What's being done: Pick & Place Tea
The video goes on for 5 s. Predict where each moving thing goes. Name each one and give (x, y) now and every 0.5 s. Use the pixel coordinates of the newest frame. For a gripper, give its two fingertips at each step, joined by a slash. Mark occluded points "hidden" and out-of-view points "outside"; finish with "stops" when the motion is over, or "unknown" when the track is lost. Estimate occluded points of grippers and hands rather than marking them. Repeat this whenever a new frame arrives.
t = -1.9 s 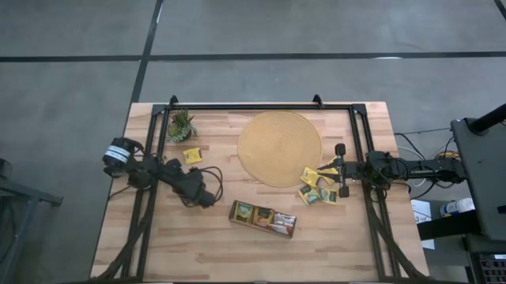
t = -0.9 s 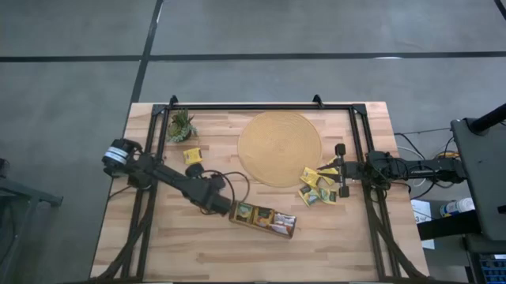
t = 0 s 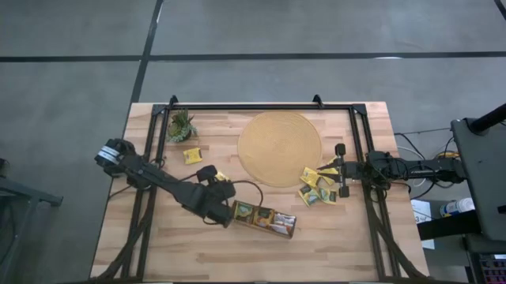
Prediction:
yellow tea packet: (218, 180) hidden hidden (248, 177) (245, 187) (239, 202) (234, 214) (233, 217) (236, 219) (241, 220) (248, 220)
robot's left gripper: (227, 186)/(227, 186) (223, 176)/(227, 181) (217, 181)/(220, 185) (232, 180)/(233, 180) (247, 209)/(247, 209) (231, 218)/(231, 218) (232, 219)/(232, 219) (232, 219)/(232, 219) (230, 226)/(230, 226) (237, 223)/(237, 223) (251, 222)/(251, 222)
robot's right gripper: (317, 173)/(317, 170) (317, 173)/(317, 170) (317, 173)/(317, 170) (317, 173)/(317, 170) (317, 173)/(317, 170) (317, 173)/(317, 170) (321, 185)/(320, 182) (326, 180)/(325, 176) (344, 169)/(343, 165) (293, 180)/(290, 169) (278, 218)/(269, 203)

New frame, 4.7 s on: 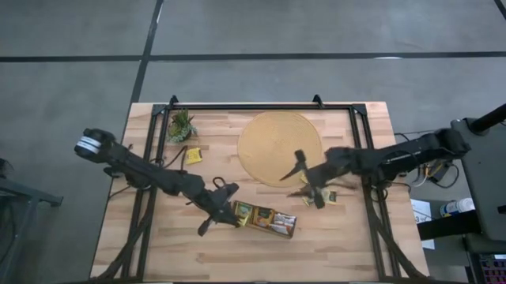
yellow tea packet: (243, 220) (251, 219) (259, 219) (261, 219) (261, 219) hidden hidden hidden hidden hidden hidden
wooden tea organizer box: (263, 219) (263, 219) (263, 219) (263, 219) (263, 219) (263, 219) (263, 219) (263, 217) (264, 213) (265, 206) (265, 205)
robot's left gripper: (241, 224)/(241, 224) (256, 223)/(256, 223) (259, 223)/(259, 223) (259, 220)/(259, 220) (262, 207)/(261, 211) (234, 178)/(237, 185) (226, 168)/(230, 175) (226, 168)/(230, 175) (226, 170)/(230, 176) stops
robot's right gripper: (286, 195)/(280, 181) (271, 223)/(262, 210) (262, 225)/(255, 216) (262, 220)/(262, 220) (265, 217)/(264, 216) (262, 211)/(262, 211) (256, 211)/(256, 210) (247, 217)/(247, 216) (244, 208)/(244, 208) (247, 195)/(247, 194) (249, 194)/(250, 188)

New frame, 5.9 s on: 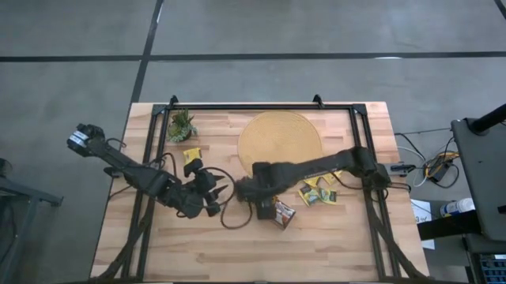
robot's left gripper: (224, 177)/(228, 184) (224, 178)/(227, 186) (224, 178)/(227, 186) (224, 178)/(227, 186) (223, 179)/(227, 186) (224, 180)/(227, 187) (221, 180)/(224, 187) (217, 163)/(222, 169) (202, 156)/(208, 160) (191, 155)/(196, 160) (193, 156)/(198, 160)
robot's right gripper: (259, 201)/(258, 188) (261, 226)/(259, 213) (259, 216)/(258, 205) (261, 215)/(260, 211) (262, 218)/(262, 217) (262, 219)/(260, 213) (270, 211)/(267, 202) (289, 211)/(284, 203) (314, 193)/(310, 185) (317, 183)/(313, 176) (315, 184)/(311, 176)

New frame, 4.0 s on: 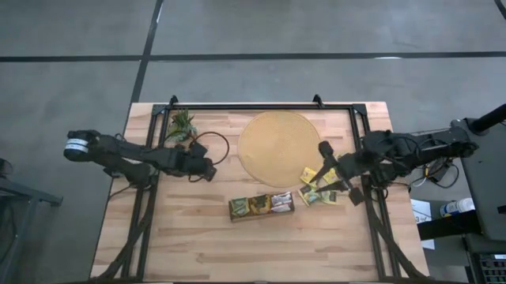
yellow tea packet: hidden hidden hidden hidden (236, 170) (247, 195) (247, 197) (245, 190) (246, 191) stops
robot's left gripper: (202, 156)/(208, 160) (191, 155)/(196, 160) (193, 156)/(198, 160) (199, 165)/(199, 165) (229, 169)/(229, 169) (248, 203)/(248, 203) (244, 203)/(244, 203) (244, 193)/(244, 193) (244, 194)/(244, 194) (244, 195)/(244, 195) (243, 199)/(243, 199)
robot's right gripper: (314, 193)/(310, 185) (317, 183)/(313, 176) (315, 184)/(311, 176) (315, 183)/(311, 175) (308, 186)/(304, 180) (292, 196)/(289, 189) (283, 211)/(279, 205) (274, 219)/(270, 214) (264, 204)/(261, 199) (248, 198)/(246, 193) (247, 195)/(246, 192)

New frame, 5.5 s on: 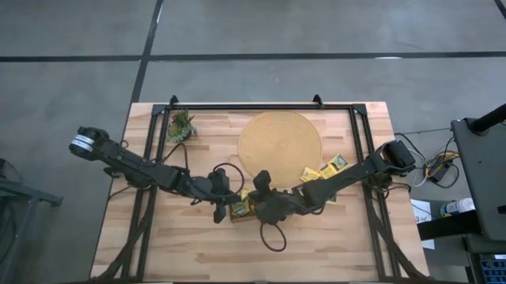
yellow tea packet: (245, 194) (246, 194) (246, 194) (246, 194) (246, 196) (247, 195) (249, 194) (261, 198) hidden hidden hidden
robot's left gripper: (242, 200)/(242, 200) (243, 197)/(243, 197) (242, 197)/(242, 197) (243, 197)/(243, 197) (243, 200)/(243, 200) (244, 200)/(244, 200) (246, 199)/(246, 199) (231, 190)/(231, 191) (227, 182)/(227, 182) stops
robot's right gripper: (248, 194)/(248, 193) (249, 193)/(249, 193) (252, 192)/(252, 192) (252, 194)/(252, 194) (250, 201)/(248, 194) (247, 202)/(245, 194) (247, 197)/(247, 197) (262, 196)/(262, 196) (255, 210)/(255, 210) (246, 212)/(246, 212) (241, 213)/(241, 213)

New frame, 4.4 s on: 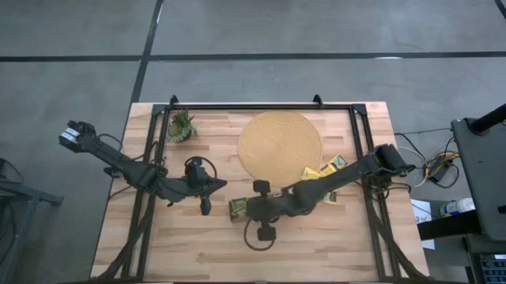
robot's left gripper: (227, 182)/(227, 182) (226, 182)/(226, 182) (226, 182)/(226, 182) (226, 182)/(226, 182) (226, 181)/(226, 181) (227, 178)/(227, 178) (229, 177)/(230, 182) (228, 163)/(233, 174) (231, 175)/(233, 188) (226, 176)/(227, 189) (222, 179)/(223, 192)
robot's right gripper: (246, 212)/(246, 212) (241, 213)/(241, 213) (243, 211)/(243, 211) (243, 210)/(242, 209) (245, 211)/(244, 204) (248, 210)/(247, 203) (254, 204)/(254, 198) (281, 197)/(281, 192) (310, 193)/(311, 188) (327, 199)/(328, 189) (335, 200)/(338, 191)

